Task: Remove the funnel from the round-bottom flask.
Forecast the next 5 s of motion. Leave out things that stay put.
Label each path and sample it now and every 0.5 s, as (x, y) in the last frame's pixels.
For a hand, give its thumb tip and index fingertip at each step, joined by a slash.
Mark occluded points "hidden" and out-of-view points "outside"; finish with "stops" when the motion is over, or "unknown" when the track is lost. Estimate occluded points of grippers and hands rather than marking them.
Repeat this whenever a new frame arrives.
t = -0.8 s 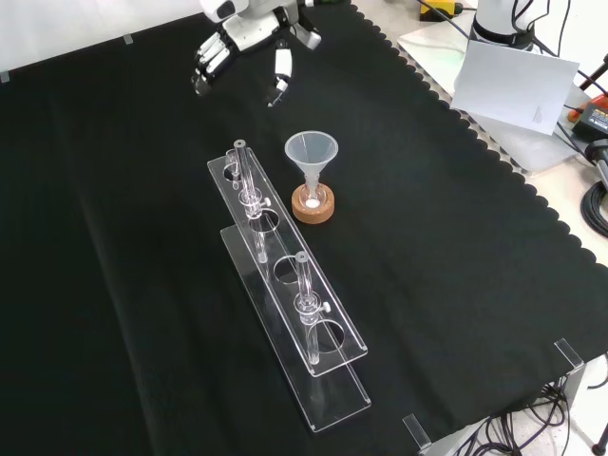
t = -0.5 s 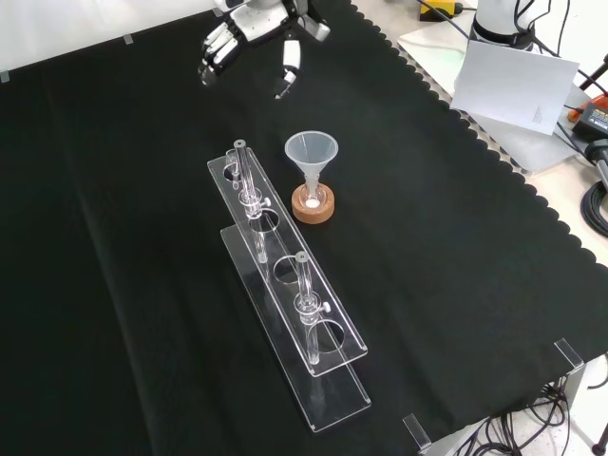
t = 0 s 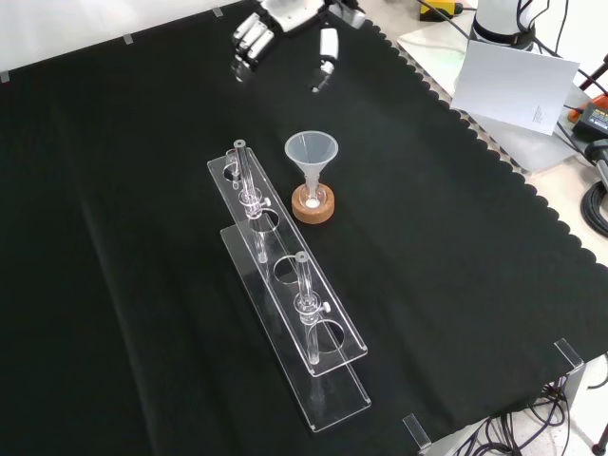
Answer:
white five-fingered robot hand: (314, 90)/(242, 80) (363, 111)/(285, 112) (368, 125)/(289, 126) (374, 138)/(292, 139) (377, 150)/(294, 152) (370, 156)/(286, 159) (363, 161)/(281, 165) (356, 167)/(278, 172) (352, 164)/(282, 170) (348, 160)/(286, 168) (348, 160)/(290, 164)

